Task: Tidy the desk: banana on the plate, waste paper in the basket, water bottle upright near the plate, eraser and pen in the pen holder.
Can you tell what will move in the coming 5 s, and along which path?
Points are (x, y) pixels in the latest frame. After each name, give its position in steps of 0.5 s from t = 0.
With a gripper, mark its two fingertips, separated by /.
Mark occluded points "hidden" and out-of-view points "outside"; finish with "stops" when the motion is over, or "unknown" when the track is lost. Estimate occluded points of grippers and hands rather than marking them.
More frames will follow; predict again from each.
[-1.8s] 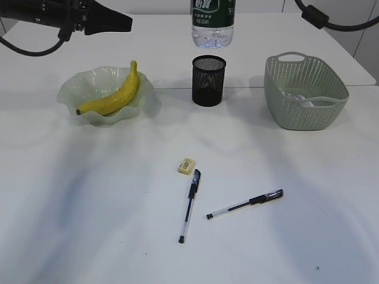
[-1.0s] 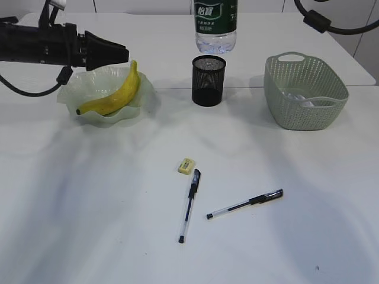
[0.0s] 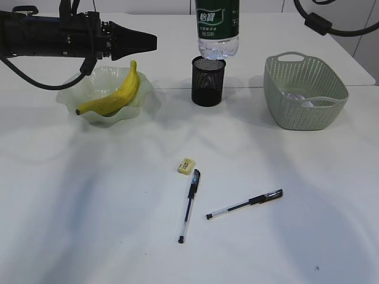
clear water bottle with green label: (217, 25) (206, 25) (195, 26) (195, 26) (195, 25) (195, 25) (195, 24) (188, 24) (183, 23) stops
robot's left gripper: (161, 43)/(163, 45) (159, 27)/(161, 27) (157, 19)/(160, 19) (157, 19)/(160, 17) (173, 23)/(180, 20) (182, 5)/(189, 1) outside outside outside outside outside

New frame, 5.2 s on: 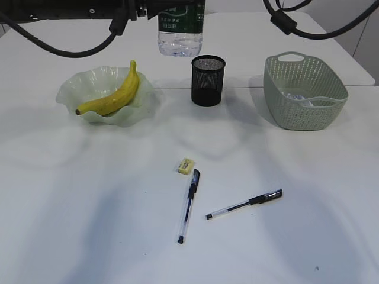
clear water bottle with green label: (181, 23) (181, 24) (181, 24) (181, 23) (181, 22) (182, 23) (183, 27) (182, 27) (172, 26) (135, 21) (103, 22)
robot's left gripper: outside outside outside outside outside outside outside (206, 5)/(214, 2) (194, 2)/outside outside outside

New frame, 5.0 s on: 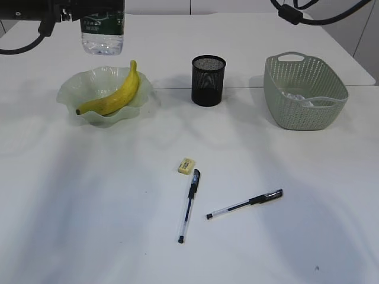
clear water bottle with green label: (103, 22) (92, 27) (88, 48) (85, 69) (89, 89) (95, 109) (98, 117) (99, 117) stops
robot's left gripper: outside (110, 5)/(114, 13) (99, 40)/(104, 49) (102, 71)/(106, 82) (108, 107)/(113, 116) (111, 116)/(117, 126) (115, 123)/(120, 131) (116, 124)/(121, 132) (117, 125)/(122, 133) (117, 126)/(122, 134) (118, 127)/(122, 136)

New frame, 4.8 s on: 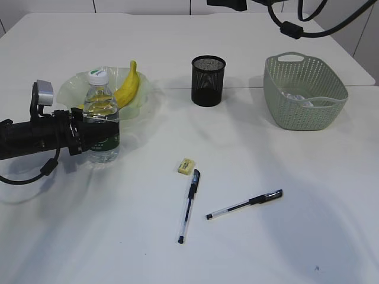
robot's left gripper: (118, 127)/(122, 136) (118, 127)/(122, 136) (118, 127)/(122, 136) (117, 125)/(122, 134) (117, 125)/(122, 134) (117, 128)/(123, 138) (117, 136)/(123, 147) (115, 136)/(122, 147) (114, 131)/(122, 143) (111, 116)/(120, 128) (108, 95)/(117, 108)

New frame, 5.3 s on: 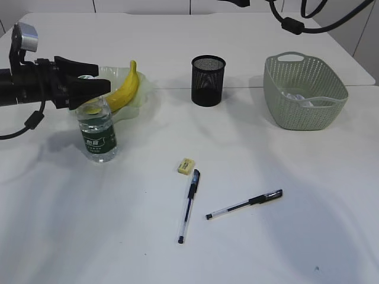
robot's left gripper: (104, 72)/(114, 87) (95, 36)/(106, 52) outside outside outside outside stops
robot's right gripper: outside outside outside outside outside (212, 26)/(232, 23) (221, 45)/(242, 44) (242, 83)/(267, 86) (241, 84)/(266, 88) (235, 80)/(260, 87) (231, 104)/(253, 95)

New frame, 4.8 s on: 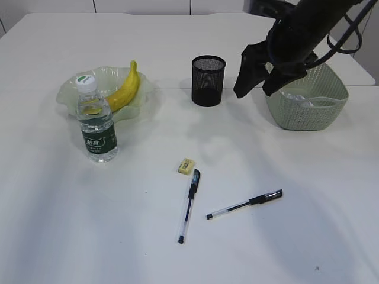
robot's right gripper: (238, 93)/(262, 92) (220, 115)/(236, 98) (201, 127)/(210, 105) (185, 126)/(192, 104) (187, 148)/(193, 126) (175, 150)/(184, 130) (177, 150)/(189, 132) (180, 167)/(192, 149) (179, 165)/(191, 147) (179, 165)/(190, 150) (179, 166)/(189, 151)

